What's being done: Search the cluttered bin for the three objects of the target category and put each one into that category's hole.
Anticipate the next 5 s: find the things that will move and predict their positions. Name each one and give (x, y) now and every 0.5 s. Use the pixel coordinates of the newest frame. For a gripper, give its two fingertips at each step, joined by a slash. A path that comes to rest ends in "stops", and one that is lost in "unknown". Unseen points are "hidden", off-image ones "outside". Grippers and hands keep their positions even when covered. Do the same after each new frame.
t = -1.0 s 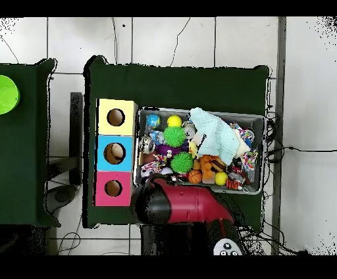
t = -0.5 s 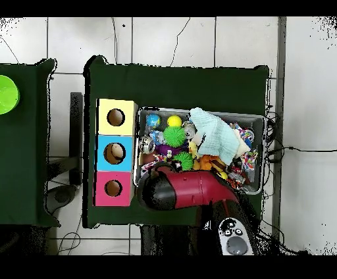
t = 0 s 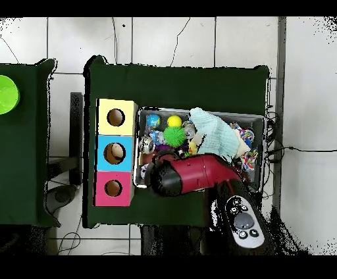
gripper: (167, 153)/(176, 149) (176, 148)/(185, 144) (177, 147)/(186, 142) (175, 142)/(184, 137) (183, 139)/(191, 133) (189, 143)/(197, 138) (187, 151)/(195, 146) (188, 154)/(196, 150) (194, 156)/(194, 156) (191, 155)/(191, 155) (183, 153)/(183, 153)

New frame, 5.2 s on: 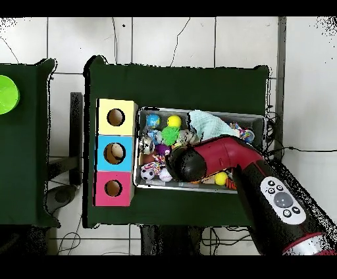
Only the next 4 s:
clear silvery ball: (185, 137) (165, 146) (154, 144) (152, 143) (154, 144) (154, 144) (156, 144) (160, 145) (165, 147)
gripper: (179, 153)/(179, 153) (164, 154)/(164, 154) (154, 157)/(154, 157) (154, 158)/(154, 158) (156, 158)/(156, 158) (156, 158)/(156, 158) (157, 158)/(157, 158) (162, 158)/(162, 158) (167, 160)/(167, 160)

